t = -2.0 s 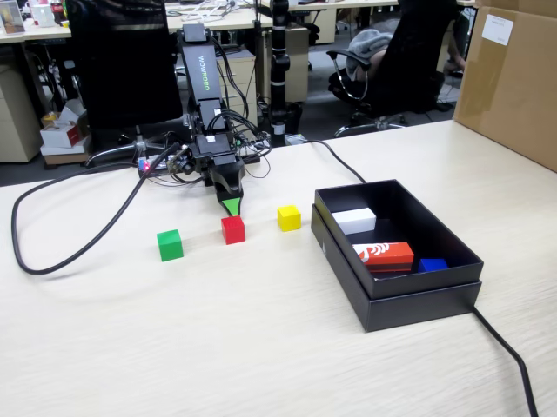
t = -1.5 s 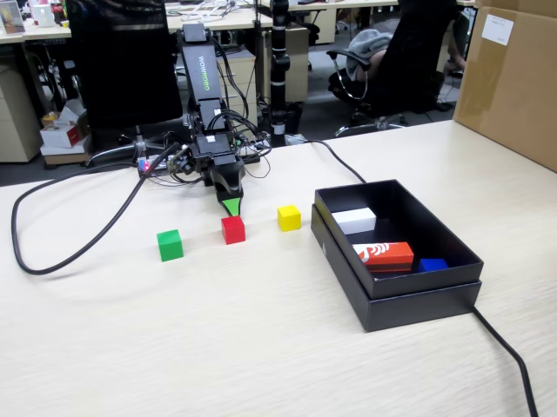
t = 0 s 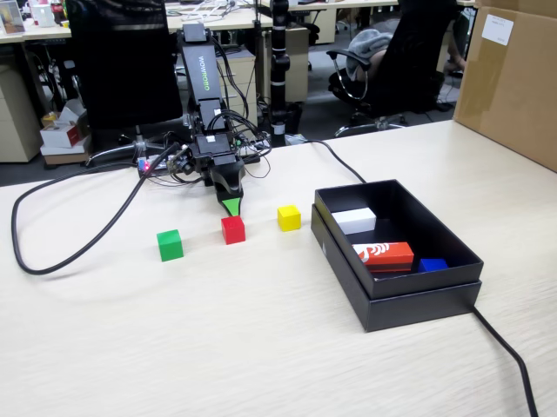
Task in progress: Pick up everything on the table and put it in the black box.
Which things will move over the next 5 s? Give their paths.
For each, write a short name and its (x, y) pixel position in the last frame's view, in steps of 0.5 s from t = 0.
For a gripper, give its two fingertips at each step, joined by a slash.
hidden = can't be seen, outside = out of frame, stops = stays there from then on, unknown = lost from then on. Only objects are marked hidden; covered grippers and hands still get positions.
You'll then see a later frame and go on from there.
green cube: (170, 246) (170, 246) (170, 246) (170, 246) (170, 246) (170, 246) (170, 246) (170, 246) (170, 246) (170, 246) (186, 230)
robot gripper: (237, 218)/(238, 195) (237, 218)/(238, 195) (239, 217)/(241, 195) (238, 215)/(241, 197) (228, 177)/(229, 168) (212, 159)/(209, 160) (189, 171)/(177, 182) (171, 200)/(157, 217) (169, 226)/(158, 245) (171, 239)/(162, 260) (186, 230)/(181, 247)

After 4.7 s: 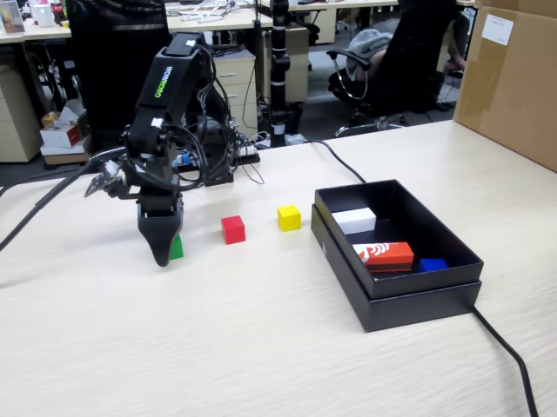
green cube: (170, 246) (198, 219) (225, 193) (253, 166) (318, 199) (369, 227) (372, 235) stops
robot gripper: (171, 244)/(163, 265) (196, 221)/(193, 236) (221, 198)/(224, 206) (246, 175)/(254, 177) (312, 206)/(325, 206) (361, 226)/(382, 225) (350, 205)/(387, 202) (306, 190)/(336, 187) (252, 192)/(264, 198) (232, 205)/(236, 218) (229, 219)/(231, 233)

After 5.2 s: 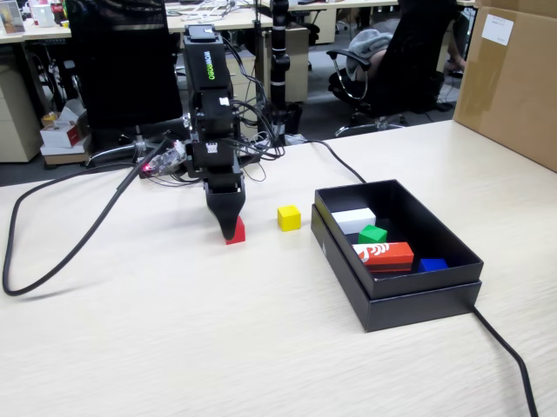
red cube: (233, 230) (233, 230) (236, 218) (241, 196) (301, 206) (361, 215) (363, 228) (347, 245) stops
robot gripper: (227, 224)/(229, 239) (227, 230)/(227, 242) (228, 220)/(229, 230) (231, 201)/(234, 208) (289, 209)/(298, 216) (347, 216)/(361, 225) (346, 229)/(360, 236) (338, 210)/(367, 214) (279, 178)/(301, 182) (272, 189)/(285, 199) (285, 206)/(303, 217)

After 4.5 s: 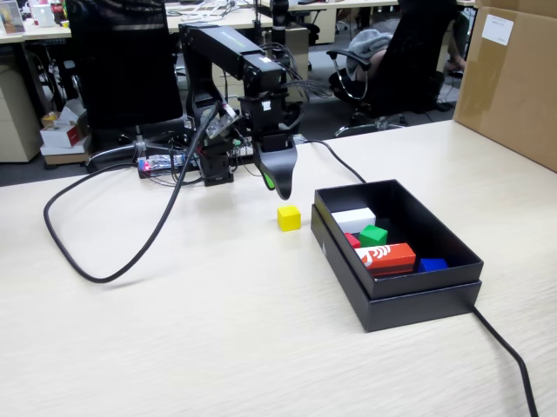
yellow cube: (289, 218) (289, 218) (298, 220) (298, 220) (298, 220) (298, 219) (298, 218) (298, 217) (298, 215) (299, 215) (294, 201)
robot gripper: (272, 189)/(285, 199) (285, 206)/(303, 217) (274, 200)/(290, 210) (279, 202)/(297, 215) (291, 211)/(310, 223) (288, 214)/(309, 228) (286, 217)/(308, 232) (284, 221)/(306, 236) (282, 215)/(307, 230) (284, 211)/(309, 226) (284, 200)/(303, 211)

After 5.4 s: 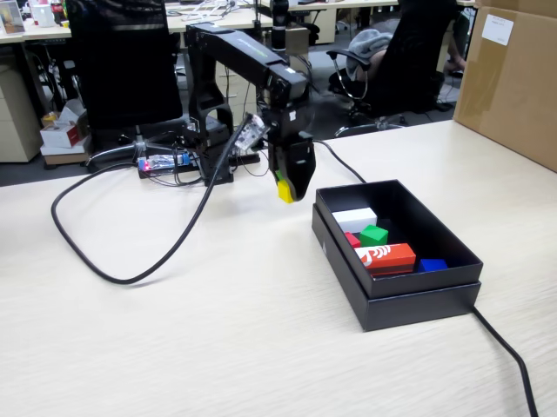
yellow cube: (290, 190) (322, 183) (348, 187) (347, 225) (341, 232) stops
robot gripper: (285, 190)/(298, 200) (316, 183)/(332, 192) (340, 183)/(360, 193) (336, 203)/(361, 213) (317, 171)/(340, 164) (236, 186)/(242, 187) (228, 210)/(230, 201) (236, 217)/(238, 195) stops

